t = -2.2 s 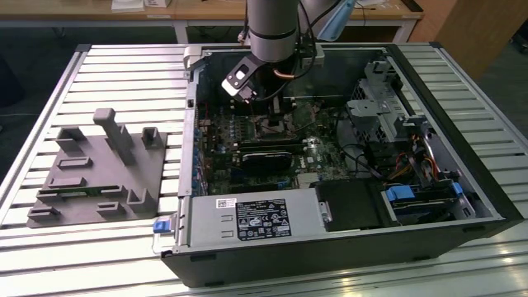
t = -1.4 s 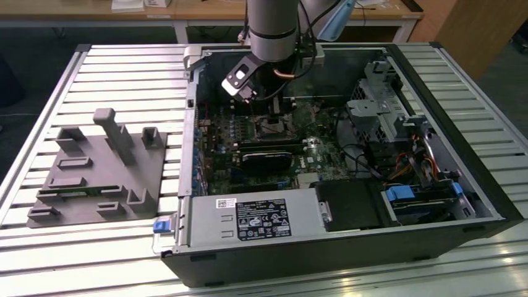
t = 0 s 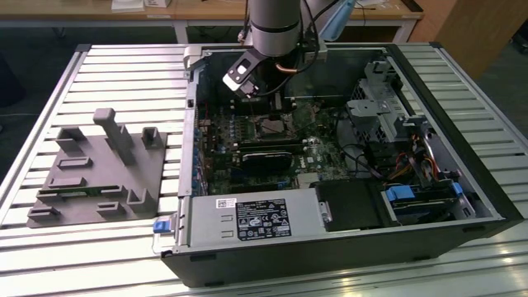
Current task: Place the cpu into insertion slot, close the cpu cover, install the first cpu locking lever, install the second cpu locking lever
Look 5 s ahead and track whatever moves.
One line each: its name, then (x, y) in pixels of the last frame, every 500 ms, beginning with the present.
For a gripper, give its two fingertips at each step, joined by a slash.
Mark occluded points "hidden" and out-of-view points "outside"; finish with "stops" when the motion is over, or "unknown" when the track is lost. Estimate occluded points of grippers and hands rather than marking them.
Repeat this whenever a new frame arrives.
gripper: (275, 124)/(275, 123) (275, 120)/(275, 119) (276, 116)/(276, 116) (276, 116)/(276, 116) stops

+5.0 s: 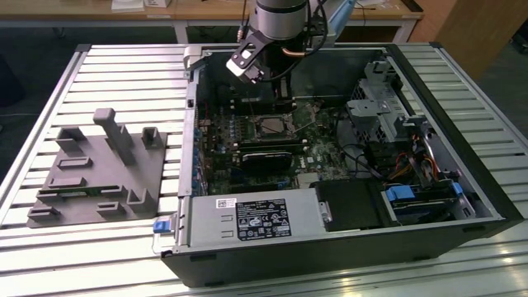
gripper: (280, 114)/(280, 114) (282, 114)/(281, 114) (283, 114)/(283, 114) (285, 114)/(285, 113) (288, 113)/(288, 113) (290, 113)/(290, 113) (291, 113)/(291, 113) (292, 113)/(292, 113) (295, 113)/(295, 113) (299, 113)/(299, 113) (304, 112)/(304, 112)

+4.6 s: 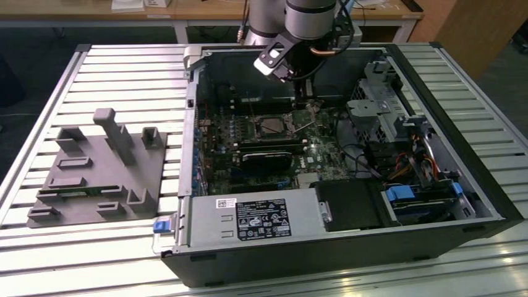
gripper: (300, 113)/(300, 113) (306, 112)/(306, 112) (313, 112)/(313, 112) (319, 112)/(319, 112) (322, 112)/(322, 112) (322, 113)/(322, 113) (322, 115)/(322, 115) (321, 117)/(321, 117) stops

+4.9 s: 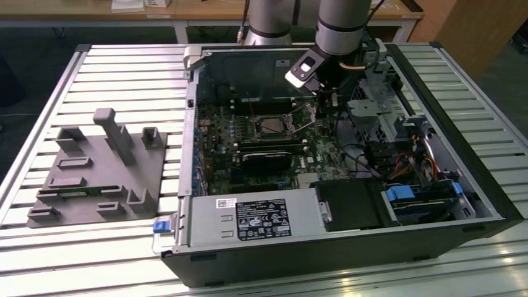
metal cpu locking lever: (304, 126) (304, 125) (304, 125) (303, 124) (302, 123) (302, 123) (301, 122) (301, 122) (299, 121) (297, 120) (295, 119)
gripper: (319, 120)/(319, 120) (317, 121)/(317, 120) (315, 121)/(315, 121) (314, 121)/(314, 121) (315, 119)/(315, 119) (314, 118)/(314, 117) (312, 117)/(312, 117) (311, 116)/(311, 116) (309, 116)/(309, 116) (305, 117)/(305, 116) (301, 117)/(301, 117)

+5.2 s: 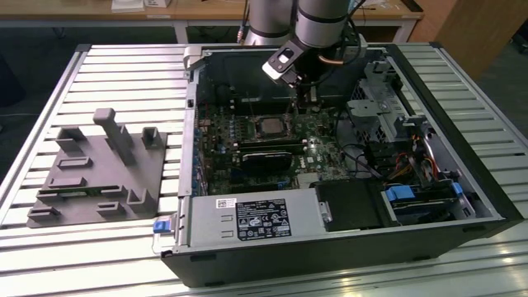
metal cpu locking lever: (294, 119) (291, 119) (289, 119) (288, 119) (288, 119) (287, 119) (287, 120) (286, 120) (284, 121) (283, 122) (281, 124)
gripper: (300, 117)/(300, 117) (296, 117)/(296, 117) (294, 117)/(294, 117) (292, 117)/(292, 117) (291, 117)/(291, 117) (291, 117)/(291, 117) (291, 117)/(291, 117) (289, 118)/(289, 117) (287, 119)/(287, 119) (284, 120)/(284, 120) (280, 122)/(280, 122)

